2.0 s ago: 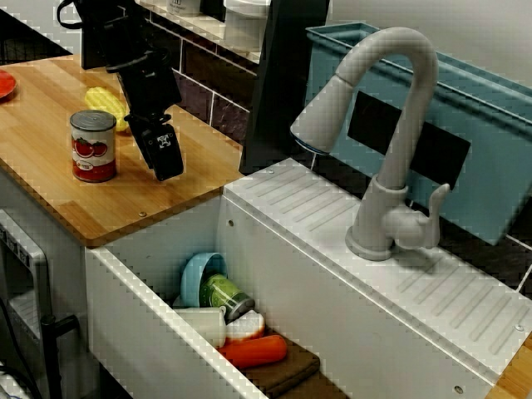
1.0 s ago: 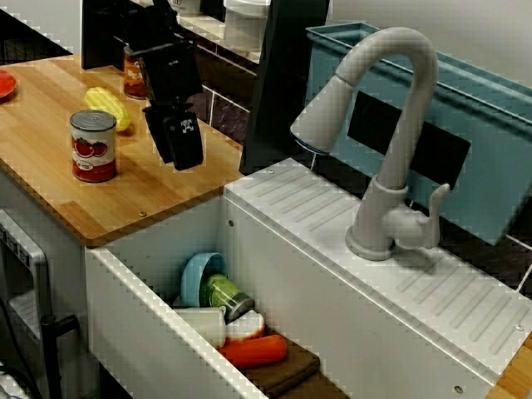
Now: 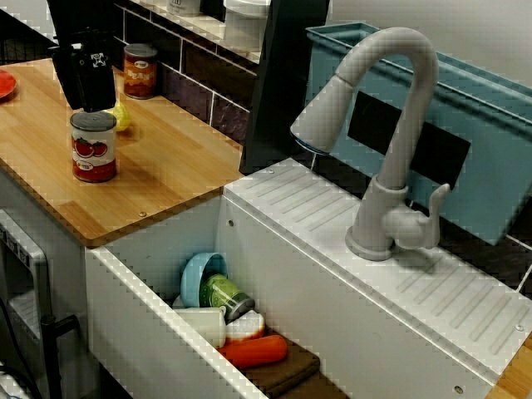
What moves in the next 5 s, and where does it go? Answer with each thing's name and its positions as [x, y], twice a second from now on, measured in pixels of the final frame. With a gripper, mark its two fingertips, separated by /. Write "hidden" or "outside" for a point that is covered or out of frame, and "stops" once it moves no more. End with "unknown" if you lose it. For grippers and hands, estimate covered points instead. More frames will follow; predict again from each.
red and white tomato can: [93, 146] [93, 146] [93, 146] [93, 146] [93, 146] [93, 146] [95, 146] [102, 144] [116, 138] hidden hidden
black robot gripper: [81, 107]/[101, 110] [65, 126]/[81, 133] [48, 145]/[61, 156] [46, 158]/[57, 167] [43, 170]/[53, 177] [48, 178]/[58, 183] [61, 180]/[71, 184] [81, 179]/[91, 181] [108, 180]/[119, 181] [134, 175]/[145, 176] [145, 166]/[156, 166]

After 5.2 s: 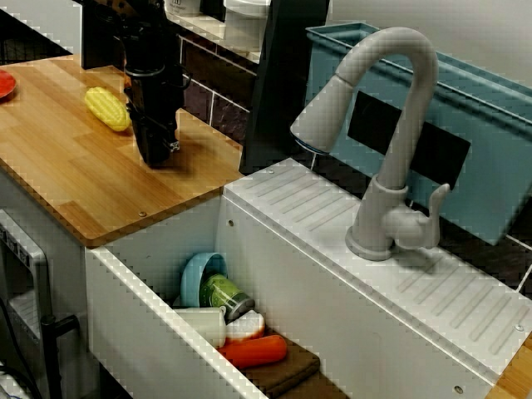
black robot gripper: [150, 162]/[161, 162] [159, 157]/[171, 158] [151, 157]/[162, 158] [123, 145]/[135, 145] [90, 121]/[108, 122] [71, 98]/[101, 100] [71, 97]/[108, 96] [73, 97]/[114, 94] [81, 97]/[123, 91] [90, 98]/[133, 92] [94, 107]/[137, 102]

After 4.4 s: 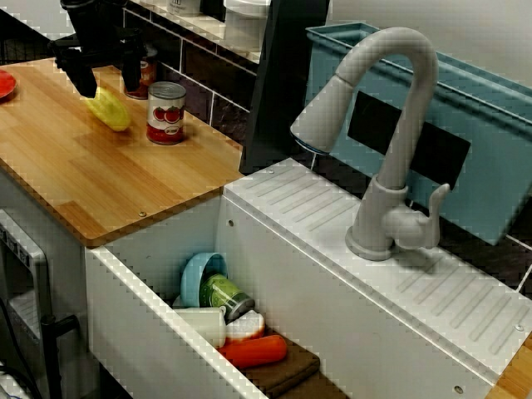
yellow toy corn cob: [108, 109] [109, 109] [109, 109] [110, 109] [111, 109] [112, 109] [111, 108] [100, 107] [84, 99] [71, 88] [71, 93]
black robot gripper: [90, 96]/[132, 90] [93, 105]/[136, 100] [94, 111]/[138, 105] [91, 111]/[136, 106] [91, 116]/[136, 111] [91, 118]/[134, 114] [94, 115]/[128, 113] [84, 112]/[116, 112] [65, 101]/[95, 102] [50, 86]/[78, 89] [49, 90]/[76, 95]

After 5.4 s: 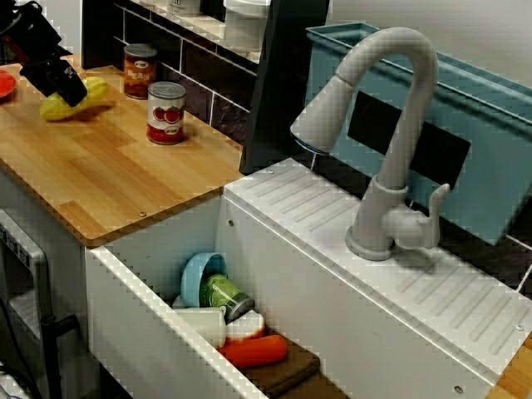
yellow toy corn cob: [74, 99] [81, 108] [91, 116] [104, 122] [116, 129] [129, 136] [128, 130] [125, 132] [122, 134] [126, 138] [134, 143]
black robot gripper: [52, 96]/[78, 102] [60, 102]/[83, 111] [71, 108]/[91, 118] [85, 114]/[104, 124] [99, 119]/[116, 130] [113, 127]/[129, 138] [111, 120]/[127, 131] [108, 121]/[124, 133] [105, 122]/[120, 134] [110, 126]/[124, 138] [119, 131]/[132, 145]

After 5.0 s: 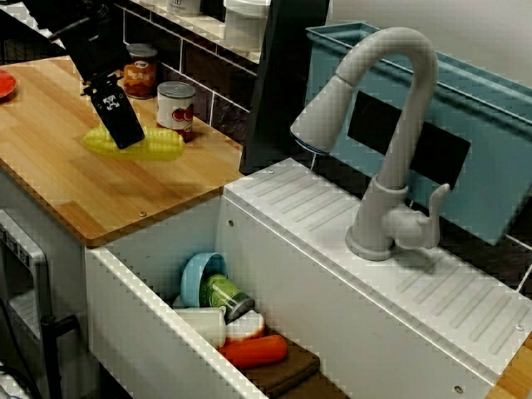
yellow toy corn cob: [134, 143] [149, 158] [159, 164] [166, 173] [172, 173] [173, 178] [184, 189] [197, 201] [206, 211] [208, 215] [209, 220]
black robot gripper: [119, 131]/[132, 145] [135, 145]/[148, 159] [145, 152]/[157, 166] [152, 161]/[164, 176] [160, 161]/[169, 177] [167, 164]/[168, 181] [178, 176]/[179, 194] [192, 190]/[192, 209] [201, 199]/[200, 220] [204, 202]/[201, 224] [208, 205]/[201, 228]

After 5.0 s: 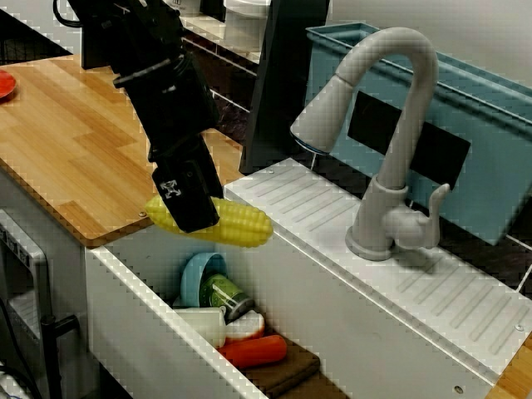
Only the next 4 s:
yellow toy corn cob: [209, 220] [229, 237] [248, 254] [267, 271] [285, 273] [301, 272] [318, 269] [338, 270] [359, 270]
black robot gripper: [208, 205]/[201, 228] [227, 222]/[221, 246] [246, 239]/[241, 264] [265, 256]/[260, 282] [283, 258]/[279, 284] [299, 257]/[296, 284] [315, 255]/[313, 281] [334, 255]/[336, 281] [354, 255]/[358, 282]

